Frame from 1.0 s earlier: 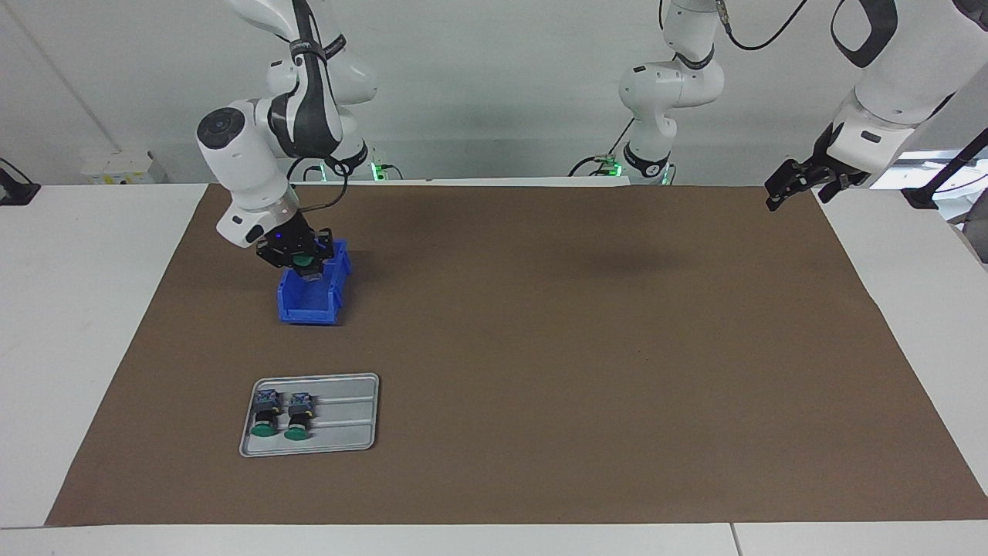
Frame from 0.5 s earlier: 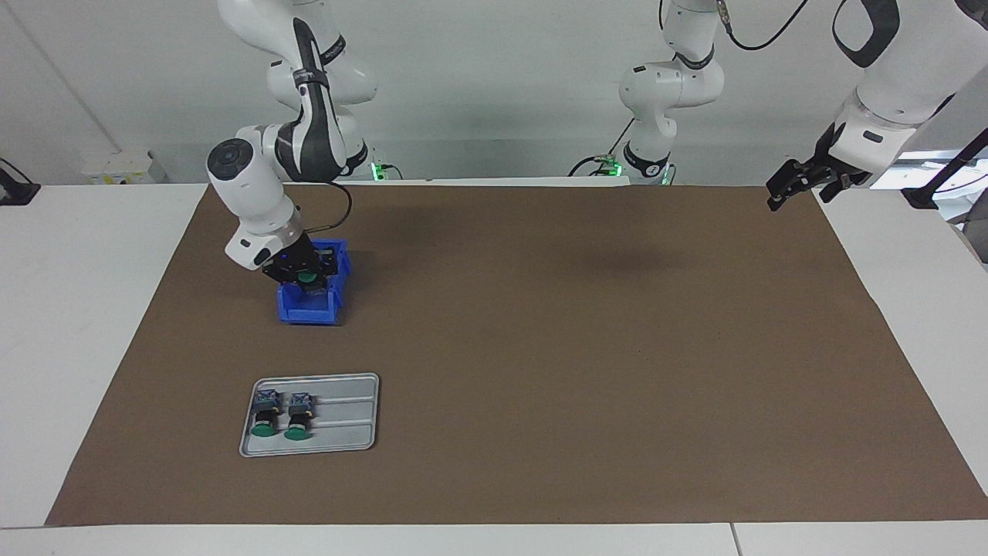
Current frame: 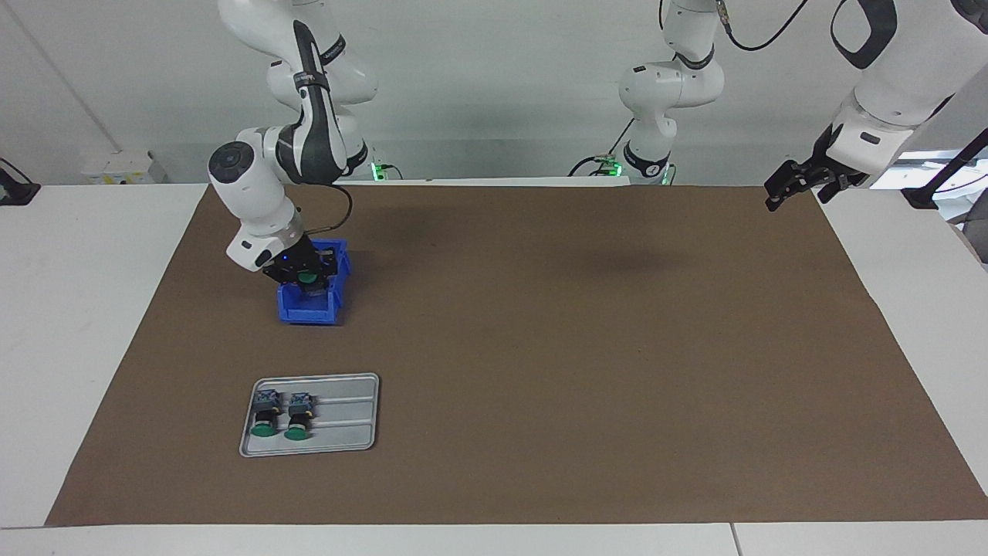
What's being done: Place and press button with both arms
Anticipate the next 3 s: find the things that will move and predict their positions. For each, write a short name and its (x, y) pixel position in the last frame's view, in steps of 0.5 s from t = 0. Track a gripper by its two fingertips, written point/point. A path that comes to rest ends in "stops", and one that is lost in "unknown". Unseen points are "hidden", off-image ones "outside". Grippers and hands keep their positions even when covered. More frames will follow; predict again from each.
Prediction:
robot's right gripper: (307, 289)/(327, 285) (300, 289)/(330, 283) (285, 279)/(321, 271) (234, 232)/(282, 224) (142, 173)/(202, 169) (154, 187)/(212, 190) (157, 188)/(215, 190)

